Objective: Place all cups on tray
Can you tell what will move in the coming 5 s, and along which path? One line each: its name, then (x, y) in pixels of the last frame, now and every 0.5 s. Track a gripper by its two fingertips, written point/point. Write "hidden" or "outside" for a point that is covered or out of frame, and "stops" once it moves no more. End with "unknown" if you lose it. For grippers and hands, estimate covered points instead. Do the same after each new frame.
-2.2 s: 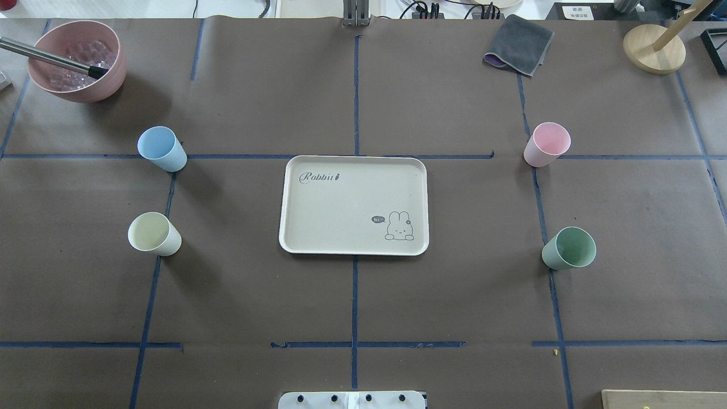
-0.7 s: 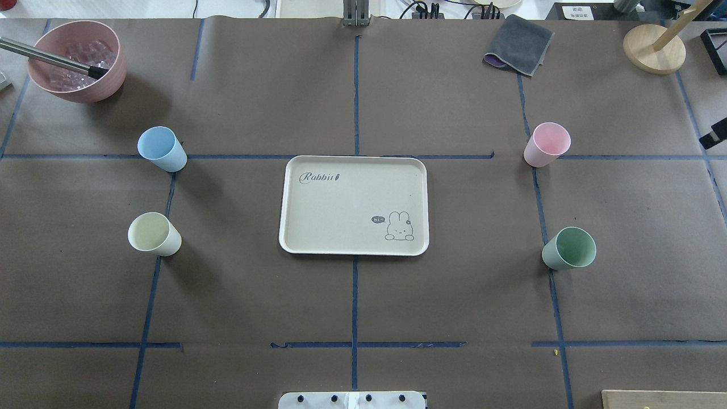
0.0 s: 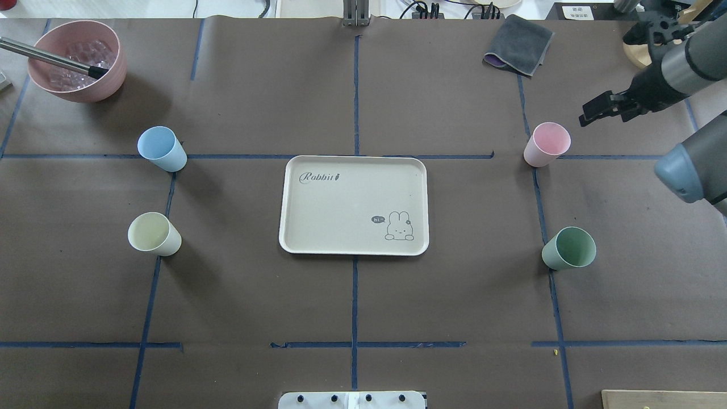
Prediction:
pink cup: (546, 144) (546, 144) (546, 144) (536, 140) (484, 136) (425, 145) (406, 160) stops
robot's left gripper: outside outside outside outside outside outside outside outside outside outside/(40, 158) (95, 223)/(142, 219)
robot's right gripper: (581, 122)/(620, 118) (545, 130)/(581, 126) (549, 137)/(581, 133) (553, 137)/(557, 136) (504, 129)/(506, 129) (437, 148)/(438, 148) (421, 161)/(425, 162) (411, 150)/(449, 159) (482, 120)/(524, 123) (584, 122)/(622, 115) (605, 131)/(642, 122)

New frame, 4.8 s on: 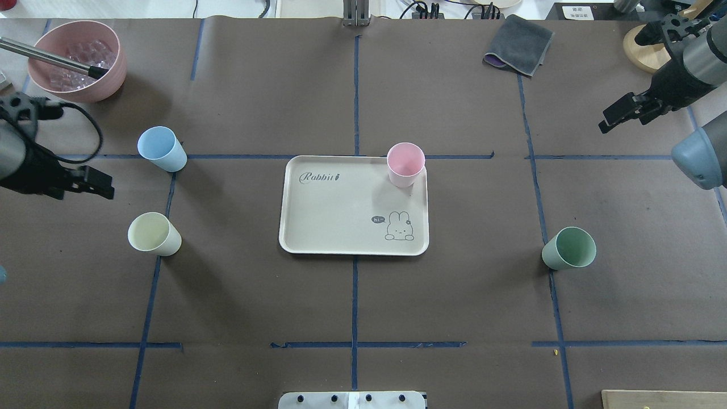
pale yellow cup: (154, 234) (154, 234) (154, 234) (157, 233) (190, 218) (257, 220) (297, 226) (307, 227) stops
robot's left gripper: (61, 193)/(107, 192) (111, 240)/(157, 233) (118, 245)/(158, 238) (131, 244)/(156, 239) (168, 229)/(169, 228) (239, 227)/(241, 226) (289, 234)/(290, 233) (277, 235)/(297, 225) (208, 227)/(255, 211) (184, 222)/(233, 208) (182, 222)/(231, 208)
robot's right gripper: (602, 129)/(640, 121) (605, 131)/(642, 122) (604, 131)/(642, 122) (604, 130)/(642, 122) (604, 130)/(642, 122) (605, 131)/(643, 123) (606, 131)/(643, 123) (605, 129)/(644, 122) (610, 168)/(654, 164) (595, 231)/(640, 226) (584, 253)/(627, 247)

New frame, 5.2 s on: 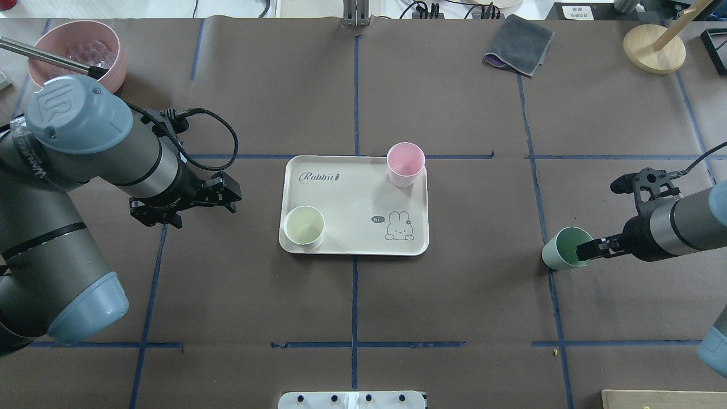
green cup: (569, 249) (547, 243) (525, 238) (480, 231) (425, 223) (408, 225) stops
robot's left gripper: (182, 222)/(231, 208) (182, 222)/(231, 208) (182, 222)/(231, 208) (182, 223)/(231, 209) (183, 222)/(232, 209) (184, 223)/(232, 209) (179, 218)/(228, 205) (126, 184)/(176, 178) (81, 149)/(129, 145) (94, 144)/(138, 137) (113, 154)/(153, 146)
robot's right gripper: (579, 255)/(620, 248) (574, 250)/(592, 247) (556, 241)/(557, 241) (470, 227)/(471, 227) (423, 224)/(425, 224) (419, 230)/(428, 232) (416, 205)/(456, 211) (484, 164)/(528, 164) (561, 154)/(603, 148) (572, 156)/(613, 149) (572, 155)/(613, 148)

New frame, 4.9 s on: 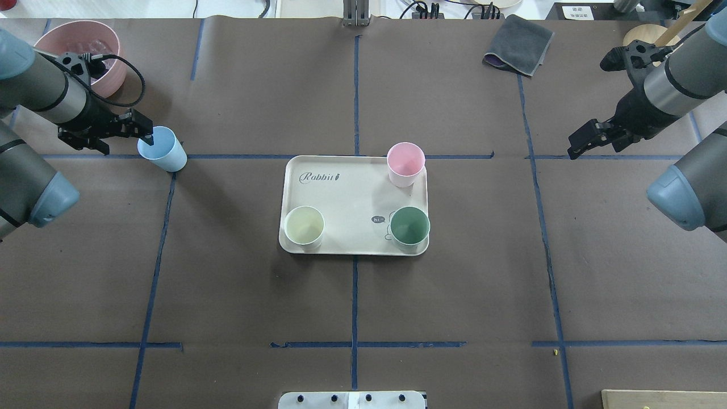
light blue cup: (162, 149) (162, 149) (169, 144) (213, 129) (292, 159) (304, 168) stops
robot's left gripper: (109, 151)/(150, 143) (121, 159)/(160, 149) (152, 150)/(154, 149) (198, 138)/(200, 138) (275, 168)/(277, 167) (286, 178)/(301, 169) (229, 174)/(272, 158) (86, 133)/(138, 136) outside outside outside
robot's right gripper: (572, 155)/(613, 148) (572, 155)/(613, 148) (571, 155)/(613, 148) (571, 154)/(613, 148) (571, 155)/(613, 148) (571, 155)/(613, 148) (564, 154)/(606, 149) (588, 149)/(630, 141) (696, 152)/outside outside outside

